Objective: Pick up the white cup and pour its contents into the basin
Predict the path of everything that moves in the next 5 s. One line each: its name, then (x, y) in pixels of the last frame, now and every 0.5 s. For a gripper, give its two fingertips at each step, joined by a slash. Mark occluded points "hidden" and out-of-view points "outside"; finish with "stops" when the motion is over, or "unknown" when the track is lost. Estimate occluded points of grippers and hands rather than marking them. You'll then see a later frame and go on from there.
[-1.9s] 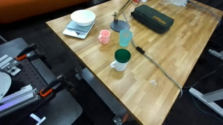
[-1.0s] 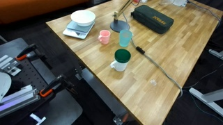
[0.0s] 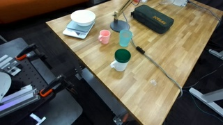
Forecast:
gripper: outside outside outside outside (69, 25)/(74, 10) (69, 23)/(73, 8) (80, 36)/(82, 21) (95, 50)/(92, 36) (96, 51)/(93, 37) (109, 60)/(102, 47) (111, 60)/(103, 48)

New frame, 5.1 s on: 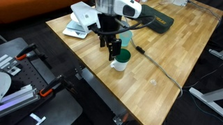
white cup with green top: (121, 60) (121, 60) (121, 60) (123, 60) (125, 60) (127, 59) (128, 58) (129, 56) (121, 52) (108, 46) (103, 44)
gripper: (111, 60)/(103, 48) (113, 65)/(105, 52) (115, 68)/(107, 55) (120, 72)/(111, 60) (122, 72)/(113, 60) (118, 71)/(113, 65) (114, 70)/(113, 68) (115, 68)/(115, 67) (109, 65)/(108, 63) (98, 63)/(97, 62) (92, 62)/(90, 61)

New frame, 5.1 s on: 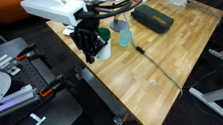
white cup with green top: (102, 43) (99, 36) (88, 20) (87, 19) (85, 16) (81, 11) (82, 11) (82, 11) (81, 9) (83, 7) (83, 5)
gripper: (92, 62)/(90, 61) (91, 54)/(89, 53) (86, 34)/(84, 34) (86, 33)/(84, 33) (86, 29)/(84, 30) (84, 23)/(83, 23) (87, 20)/(85, 20) (87, 20)/(85, 21) (89, 17)/(87, 17) (91, 9)/(90, 10) (92, 4)/(90, 4)

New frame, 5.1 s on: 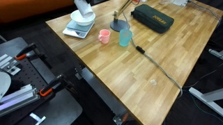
white cup with green top: (83, 5) (84, 4) (84, 4) (85, 3) (85, 3) (85, 2) (85, 1) (85, 0) (85, 2) (83, 8) (76, 12)
gripper: (91, 2)/(90, 2) outside outside outside outside outside outside outside outside (93, 0)/(91, 0) (83, 9)/(81, 9)

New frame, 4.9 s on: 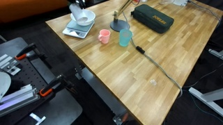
white cup with green top: (77, 12) (68, 14) (66, 22) (67, 32) (72, 33) (78, 34) (81, 36) (86, 37) (98, 44) (103, 48) (104, 47)
gripper: (85, 8)/(83, 8) (71, 16)/(69, 17) (63, 30)/(61, 31) (63, 44)/(61, 44) (63, 43)/(62, 43) (68, 46)/(66, 45) (69, 45)/(68, 45) (71, 45)/(71, 44) (85, 50)/(85, 49) (89, 51)/(89, 50) (88, 54)/(88, 48)

